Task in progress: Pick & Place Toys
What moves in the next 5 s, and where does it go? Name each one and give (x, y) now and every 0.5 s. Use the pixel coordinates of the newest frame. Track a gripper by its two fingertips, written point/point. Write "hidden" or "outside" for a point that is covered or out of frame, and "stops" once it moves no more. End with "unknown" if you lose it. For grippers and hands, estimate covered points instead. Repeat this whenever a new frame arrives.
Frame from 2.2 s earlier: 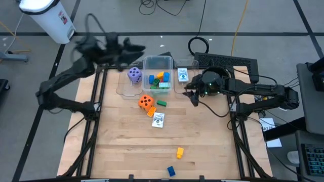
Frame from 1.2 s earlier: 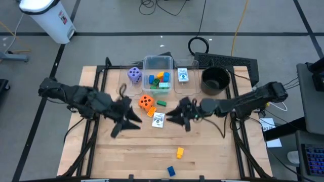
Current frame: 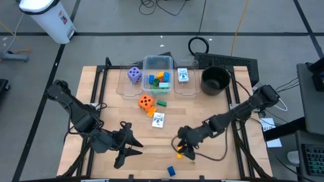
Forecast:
yellow toy block: (180, 153) (180, 153) (180, 153) (180, 156) (179, 155) (174, 146) (170, 138) (166, 129) (165, 120) (165, 117) (165, 115)
robot's left gripper: (144, 147)/(143, 153) (145, 145)/(144, 152) (146, 141)/(146, 147) (147, 141)/(147, 146) (147, 140)/(147, 146) (147, 141)/(147, 146) (147, 139)/(147, 145) (158, 117)/(159, 124) (164, 114)/(164, 127) (166, 110)/(167, 122) (166, 109)/(167, 120)
robot's right gripper: (178, 153)/(178, 147) (181, 149)/(181, 145) (180, 149)/(181, 146) (181, 155)/(181, 151) (181, 155)/(181, 153) (180, 154)/(180, 154) (173, 142)/(173, 142) (171, 127)/(171, 127) (170, 119)/(170, 119) (170, 116)/(170, 116) (170, 115)/(170, 115)

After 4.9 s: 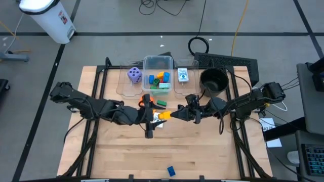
yellow toy block: (165, 116) (165, 113) (165, 111) (158, 82) (156, 60) (160, 59) (160, 57) hidden hidden hidden hidden
robot's left gripper: (166, 109)/(167, 120) (168, 113)/(168, 119) (166, 109)/(167, 115) (160, 80)/(162, 86) (157, 58)/(160, 62) (161, 60)/(163, 64) (159, 56)/(161, 59) (157, 68)/(159, 71) (157, 75)/(158, 78) (157, 74)/(159, 78) (156, 70)/(159, 77)
robot's right gripper: (170, 115)/(170, 115) (171, 115)/(171, 115) (171, 109)/(169, 108) (174, 90)/(171, 89) (178, 79)/(175, 79) (179, 86)/(176, 85) (176, 87)/(174, 86) (174, 84)/(174, 82) (173, 89)/(174, 87) (174, 93)/(175, 91) (173, 95)/(174, 93)

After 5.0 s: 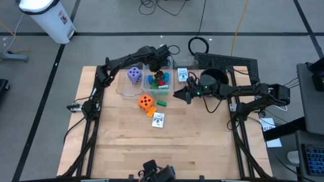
robot's left gripper: (156, 70)/(159, 77) (161, 57)/(165, 63) (167, 56)/(170, 63) (152, 96)/(151, 103) (139, 119)/(137, 128) (137, 125)/(135, 134) (137, 126)/(135, 135) (137, 123)/(136, 133) (139, 122)/(140, 130) (144, 122)/(147, 128) (149, 121)/(151, 123)
robot's right gripper: (173, 95)/(174, 93) (173, 97)/(173, 95) (172, 100)/(171, 98) (171, 105)/(171, 104) (164, 124)/(165, 120) (151, 139)/(152, 134) (150, 131)/(152, 126) (154, 126)/(155, 121) (151, 119)/(153, 115) (165, 126)/(167, 121) (174, 125)/(177, 121)

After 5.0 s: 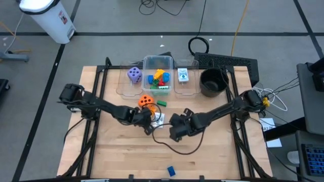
white playing card box: (158, 120) (158, 120) (159, 120) (161, 121) (163, 121) (163, 121) (163, 121) (163, 121) (163, 121) (163, 121) (167, 120)
robot's left gripper: (149, 121)/(151, 123) (150, 120)/(151, 122) (151, 122)/(153, 124) (162, 123)/(163, 125) (163, 123)/(163, 126) (145, 106)/(144, 109) (139, 110)/(138, 113) (139, 113)/(138, 117) stops
robot's right gripper: (174, 125)/(177, 121) (181, 124)/(184, 120) (184, 122)/(187, 120) (181, 119)/(183, 117) (173, 115)/(173, 114) (161, 114)/(161, 114) (157, 119)/(157, 119) (155, 117)/(158, 114) (152, 117)/(159, 112) (150, 124)/(156, 120) (160, 123)/(167, 119)

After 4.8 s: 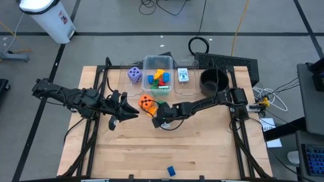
white playing card box: (164, 121) (174, 119) (179, 119) (178, 118) (178, 118) (178, 118) (179, 120) (179, 119) (179, 118) (179, 118) (180, 109)
robot's right gripper: (155, 122)/(162, 118) (170, 121)/(178, 117) (173, 116)/(181, 112) (173, 116)/(181, 112) (172, 115)/(180, 112) (171, 115)/(179, 112) (171, 118)/(182, 113) (172, 120)/(182, 116) (173, 122)/(183, 117) (175, 122)/(184, 118) (174, 116)/(182, 113)

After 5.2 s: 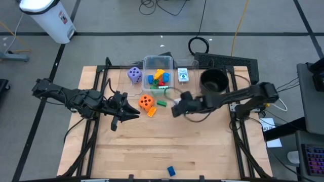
white playing card box: (181, 104) (184, 75) (191, 54) (188, 61) (186, 68) (183, 75) stops
robot's left gripper: (141, 113)/(140, 117) (141, 113)/(140, 116) (143, 96)/(143, 99) (134, 73)/(135, 76) (124, 65)/(125, 67) stops
robot's right gripper: (173, 109)/(181, 106) (180, 83)/(188, 82) (187, 58)/(196, 56) (181, 65)/(190, 63) (179, 70)/(188, 69) (180, 75)/(188, 75) (179, 76)/(188, 76) (178, 75)/(188, 75) (178, 75)/(188, 75) (177, 75)/(188, 75) (178, 71)/(189, 71)

